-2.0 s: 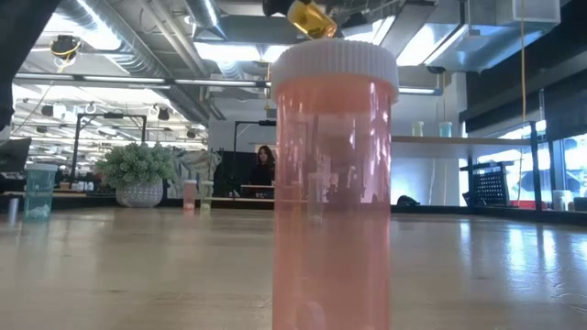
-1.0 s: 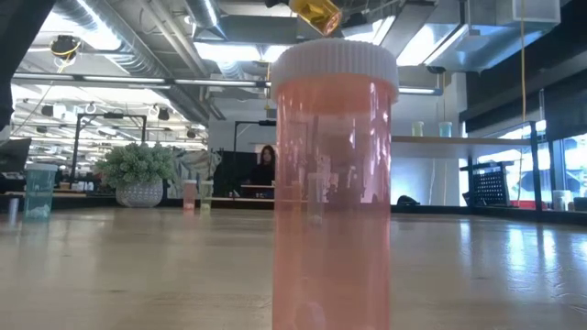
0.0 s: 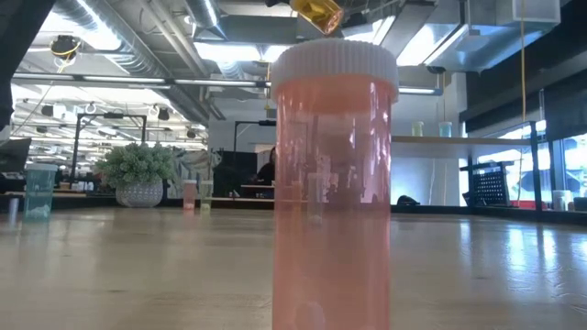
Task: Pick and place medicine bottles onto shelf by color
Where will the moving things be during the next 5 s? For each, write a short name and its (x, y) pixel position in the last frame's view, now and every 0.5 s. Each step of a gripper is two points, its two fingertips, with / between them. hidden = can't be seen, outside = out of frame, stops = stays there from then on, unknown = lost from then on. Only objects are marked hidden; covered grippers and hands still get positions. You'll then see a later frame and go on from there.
yellow medicine bottle: (316, 11) (316, 11) (317, 10) (321, 4) (325, 1) (334, 0) (343, 0) stops
robot's left gripper: (309, 9)/outside (309, 10)/outside (309, 9)/outside (314, 3)/outside outside outside outside outside stops
robot's right gripper: outside outside outside/(344, 1) outside/(337, 10) outside/(334, 10) outside/(329, 6) outside/(322, 2) stops

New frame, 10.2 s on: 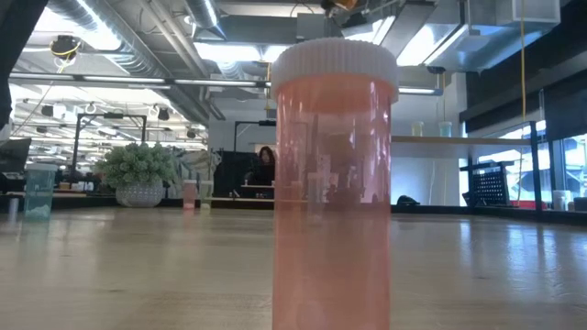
yellow medicine bottle: (345, 0) (347, 0) (347, 0) (347, 0) hidden hidden hidden (332, 36) (339, 63) (345, 90) (352, 117)
robot's right gripper: outside/(325, 4) outside/(327, 4) outside/(328, 4) outside/(328, 4) outside outside outside/(337, 10) (318, 32)/(326, 41) (326, 84)/(338, 90) (338, 112)/(352, 116) (338, 118)/(351, 122)

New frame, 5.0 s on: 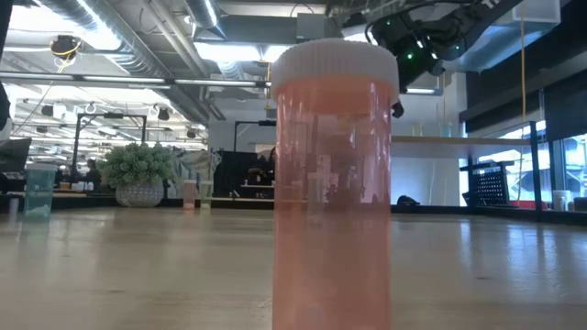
robot's right gripper: (338, 118)/(351, 122) (337, 126)/(349, 129) (335, 126)/(348, 129) (336, 125)/(349, 131) (336, 126)/(349, 131) (335, 126)/(348, 131) (334, 123)/(348, 130) (326, 96)/(339, 102) (342, 72)/(345, 75) (346, 110)/(346, 110) (349, 129)/(349, 129)

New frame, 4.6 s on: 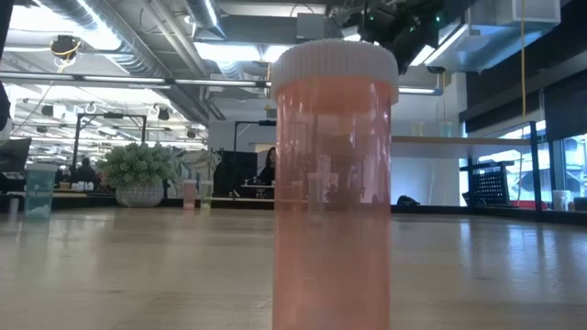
robot's right gripper: (345, 117)/(345, 117) (348, 129)/(349, 129) (347, 127)/(347, 127) (345, 125)/(345, 125) (349, 129)/(349, 129) (346, 137)/(346, 137) (345, 123)/(345, 123) (349, 57)/(349, 57) (369, 3)/(369, 3) outside outside

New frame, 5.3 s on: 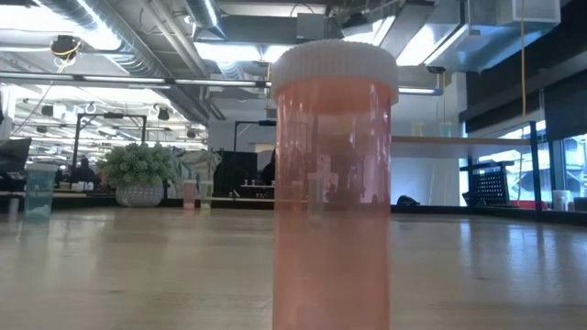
robot's right gripper: outside outside outside (367, 20)/(350, 39) (328, 96)/(311, 105) (323, 158)/(306, 164) (321, 168)/(306, 173) (323, 168)/(307, 173) (322, 170)/(306, 176) (319, 180)/(304, 185) (322, 191)/(312, 193)

